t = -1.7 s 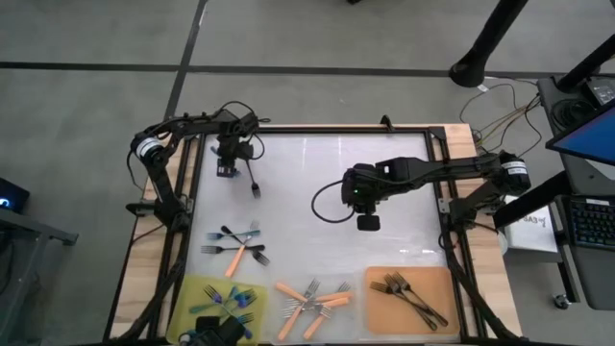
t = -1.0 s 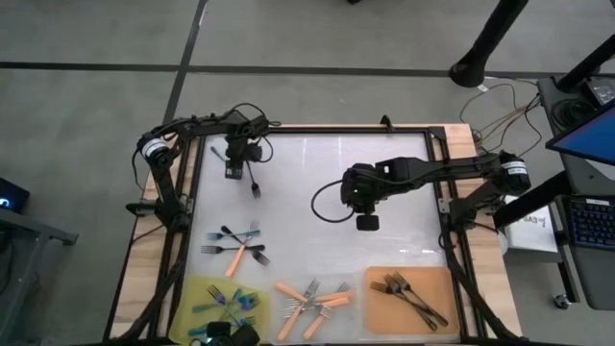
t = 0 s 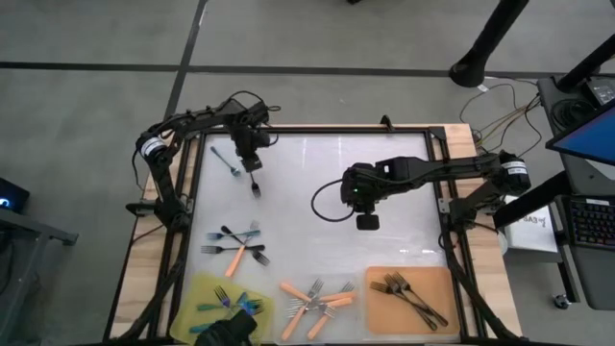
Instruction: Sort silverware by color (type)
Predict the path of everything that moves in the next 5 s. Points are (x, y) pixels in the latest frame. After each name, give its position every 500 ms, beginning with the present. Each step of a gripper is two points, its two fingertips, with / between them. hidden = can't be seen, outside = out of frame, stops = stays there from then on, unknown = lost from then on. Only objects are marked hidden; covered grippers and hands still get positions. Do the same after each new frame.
robot's left gripper: (251, 165)/(252, 168) (227, 162)/(231, 165) (223, 153)/(226, 155) (219, 152)/(220, 153) (224, 156)/(224, 156) (225, 152)/(225, 152) (220, 159)/(220, 159) (221, 162)/(221, 162) (226, 162)/(226, 162) (220, 155)/(220, 155) (217, 161)/(217, 161)

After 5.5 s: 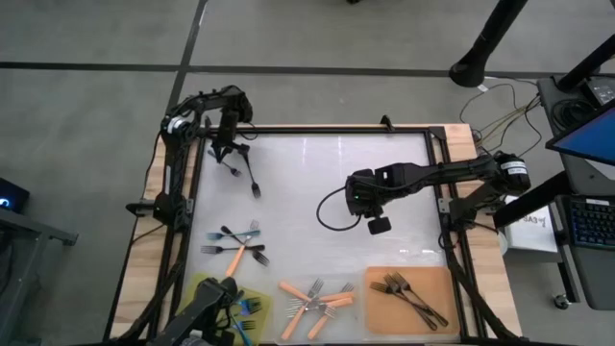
robot's left gripper: (219, 163)/(219, 163) (223, 163)/(223, 163) (223, 163)/(223, 163) (225, 164)/(225, 164) (241, 147)/(241, 147) (235, 163)/(235, 163) (215, 162)/(215, 162) (218, 164)/(218, 164) (220, 163)/(220, 163) (230, 166)/(230, 166) (231, 169)/(231, 169)
robot's right gripper: (361, 211)/(360, 206) (361, 211)/(360, 206) (361, 211)/(360, 206) (360, 210)/(359, 205) (357, 203)/(356, 199) (361, 170)/(360, 165) stops

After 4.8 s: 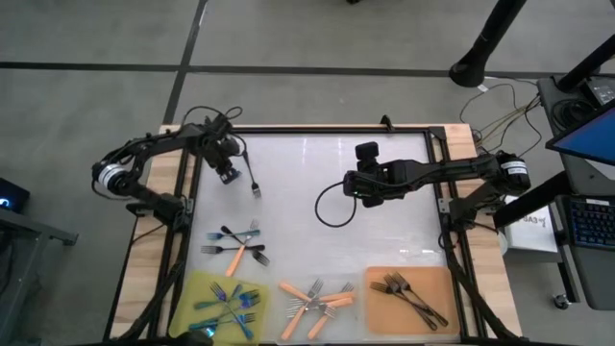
iridescent blue fork: (225, 163) (225, 163) (226, 164) (227, 165) (229, 166) (230, 166) (232, 167) stops
robot's left gripper: (229, 170)/(229, 170) (231, 171)/(231, 171) (238, 177)/(238, 177) (252, 176)/(252, 176) (242, 174)/(242, 174) (248, 177)/(248, 177) (242, 167)/(242, 167) (242, 177)/(242, 177) (254, 176)/(254, 176) (256, 169)/(256, 169) (252, 176)/(252, 176)

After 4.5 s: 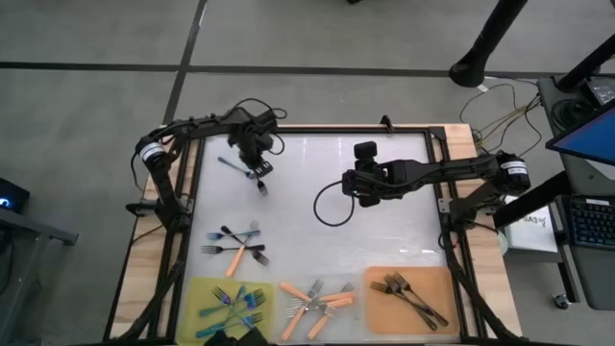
iridescent blue fork: (236, 167) (236, 167) (236, 167) (236, 167) (236, 167) (236, 167) (233, 162) (236, 169) (238, 185) (243, 188) (243, 188)
robot's left gripper: (256, 169)/(256, 169) (252, 176)/(252, 176) (255, 176)/(255, 176) (251, 173)/(251, 173) (252, 175)/(254, 180) (253, 176)/(257, 181) (250, 175)/(254, 181) (256, 175)/(258, 178) (260, 181)/(260, 181) (270, 186)/(270, 186) (257, 184)/(257, 186)

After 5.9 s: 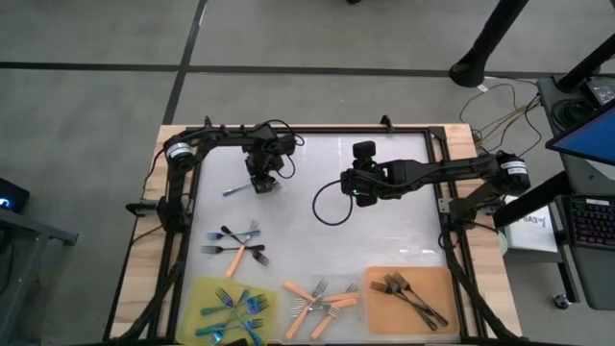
robot's left gripper: (252, 176)/(254, 183) (245, 180)/(247, 186) (245, 179)/(247, 184) (250, 185)/(251, 190) (248, 181)/(249, 186) (255, 174)/(256, 179) (254, 173)/(255, 179) (260, 186)/(261, 191) (260, 183)/(261, 188) (255, 179)/(257, 185) (246, 178)/(248, 183)

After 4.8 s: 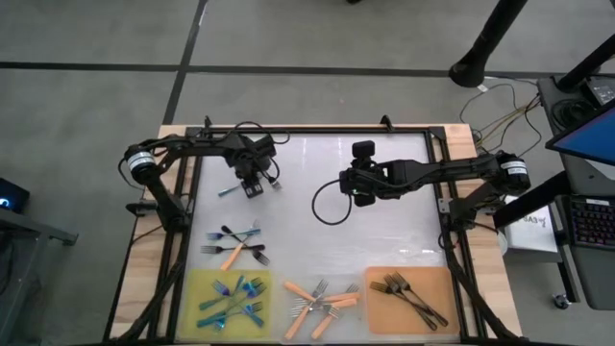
iridescent blue fork: (238, 186) (238, 186) (239, 184) (248, 186) (255, 218) (242, 277) (228, 285) (228, 297) (225, 301) stops
robot's left gripper: (248, 178)/(250, 183) (244, 182)/(247, 188) (246, 183)/(246, 183) (249, 173)/(249, 173) (277, 209)/(277, 209) (265, 266)/(265, 266) (240, 283)/(240, 283) (233, 293)/(233, 293) (230, 294)/(232, 297) (239, 281)/(241, 285) (253, 222)/(256, 227)

